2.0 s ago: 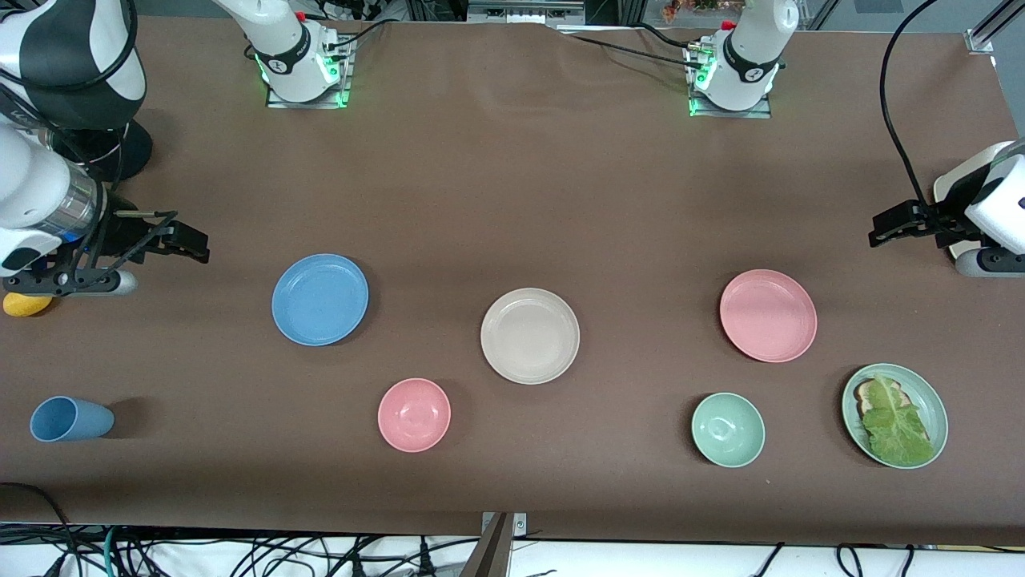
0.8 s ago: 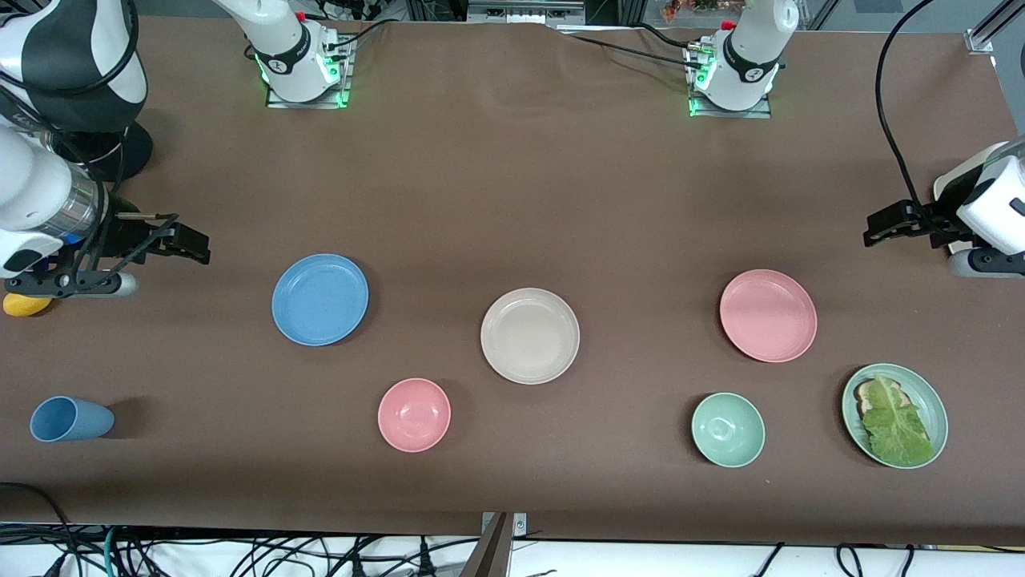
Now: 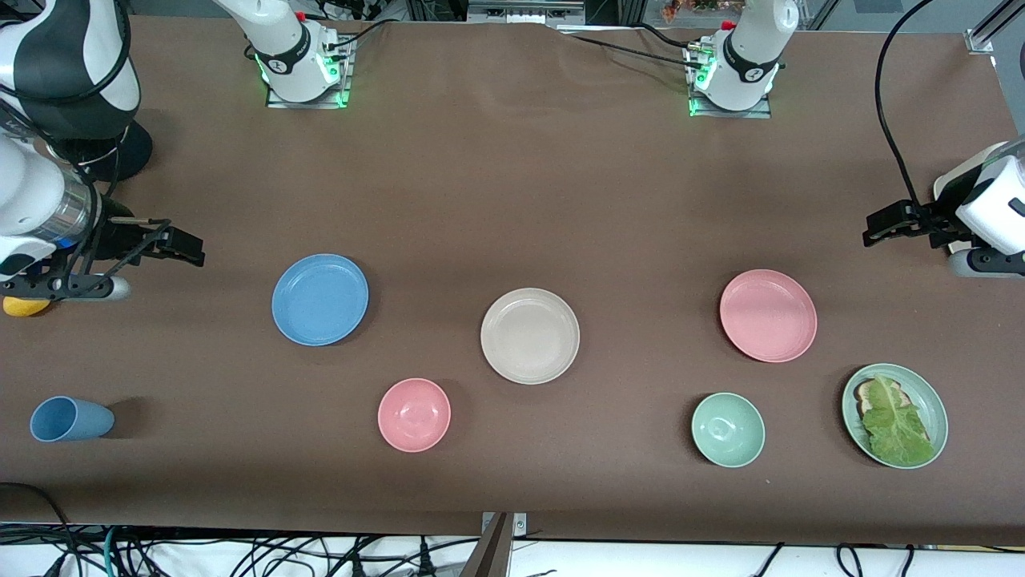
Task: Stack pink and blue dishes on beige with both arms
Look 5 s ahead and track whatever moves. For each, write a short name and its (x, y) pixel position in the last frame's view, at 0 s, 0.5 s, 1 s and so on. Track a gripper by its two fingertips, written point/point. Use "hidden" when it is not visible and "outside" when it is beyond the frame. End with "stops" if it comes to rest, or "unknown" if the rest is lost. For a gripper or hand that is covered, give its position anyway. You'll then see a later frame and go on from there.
pink plate: (767, 316) (767, 316) (767, 316) (767, 316) (767, 316) (767, 316) (765, 315) (749, 312) (683, 313) (582, 317) (545, 336)
robot's left gripper: (867, 240)/(929, 241) (867, 240)/(929, 241) (866, 240)/(928, 241) (852, 257)/(908, 256) (833, 295)/(881, 292) (797, 309)/(839, 308) (794, 305)/(821, 305) (794, 305)/(800, 305) (728, 296)/(731, 296) (626, 288)/(629, 288) (573, 310)/(575, 309)
robot's right gripper: (141, 260)/(199, 260) (144, 260)/(202, 260) (147, 261)/(205, 260) (147, 261)/(205, 261) (141, 261)/(200, 262) (151, 270)/(208, 270) stops

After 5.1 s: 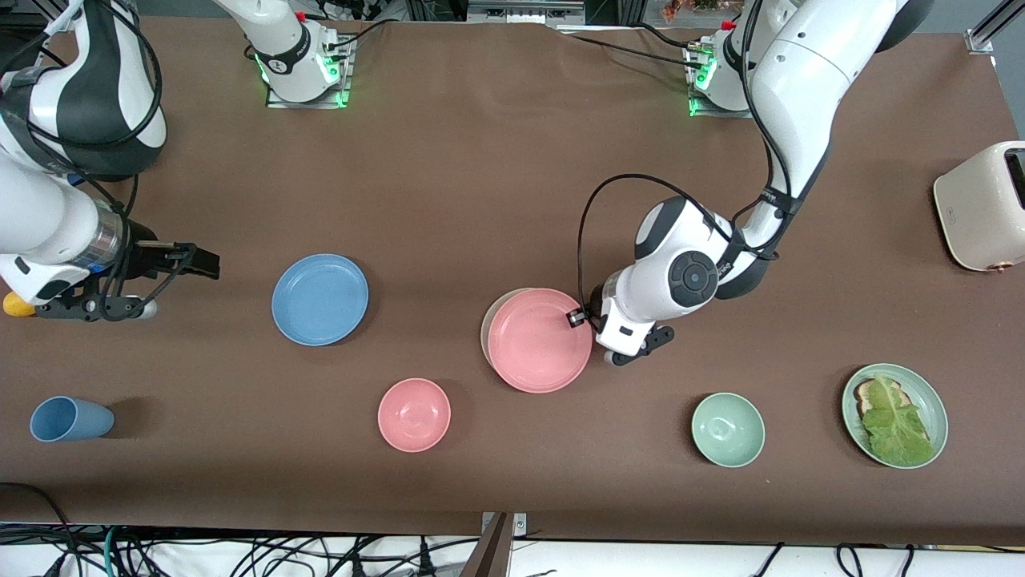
blue plate: (320, 300) (320, 300) (320, 300) (320, 300) (320, 300) (320, 300) (320, 300) (320, 300) (320, 300) (323, 303) (341, 309)
robot's left gripper: (578, 313)/(580, 312) (574, 318)/(588, 311) (603, 335)/(638, 310) (683, 330)/(724, 311) (792, 313)/(838, 304) (851, 279)/(907, 273) (874, 250)/(932, 241) (866, 245)/(925, 237) stops
robot's right gripper: (158, 273)/(214, 273) (158, 273)/(214, 273) (158, 273)/(214, 273) (163, 282)/(215, 280) (199, 294)/(246, 293) (234, 294)/(274, 293) (249, 299)/(287, 298) (257, 302)/(294, 301) (264, 302)/(300, 302) (274, 303)/(296, 302) (274, 309)/(277, 309)

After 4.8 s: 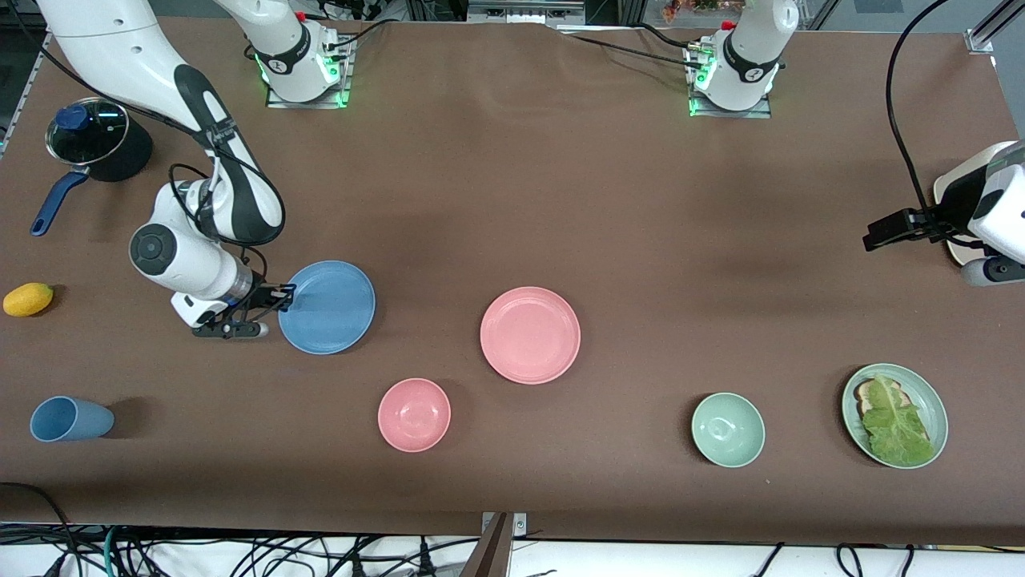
blue plate: (327, 308) (361, 311) (396, 315) (452, 320) (520, 327) (528, 331) stops
robot's right gripper: (281, 306)/(285, 306) (257, 317)/(259, 317) (280, 319)/(282, 319) (405, 305)/(408, 305) (479, 307)/(481, 307) (487, 307)/(489, 308) (476, 312)/(491, 317) (436, 322)/(466, 332) (331, 324)/(378, 334) (256, 301)/(310, 309) (201, 272)/(257, 280)

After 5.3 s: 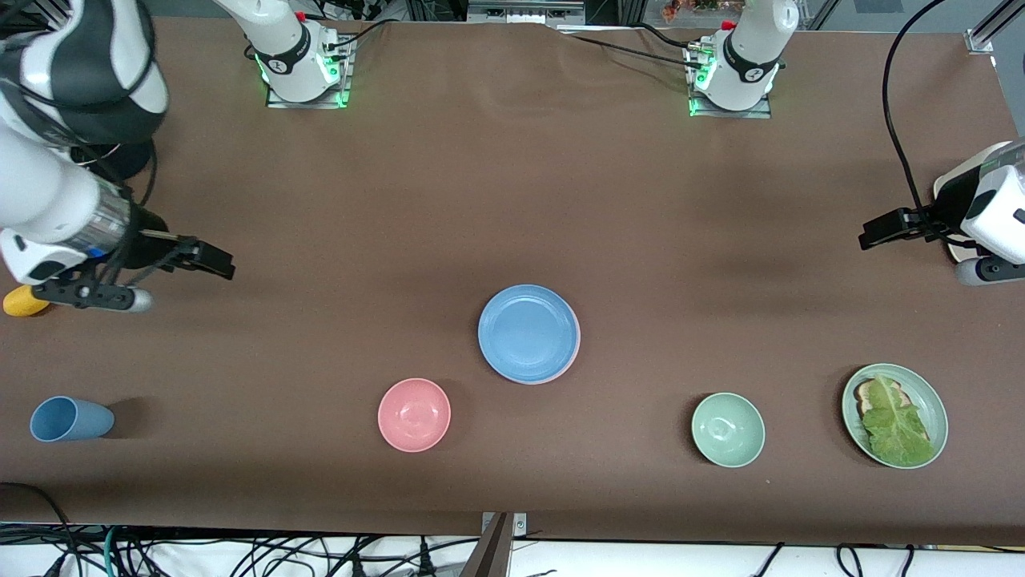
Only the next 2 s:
robot's right gripper: (175, 267)/(228, 273) (154, 251)/(210, 256) (154, 252)/(210, 256) (145, 240)/(203, 242) (137, 227)/(197, 228)

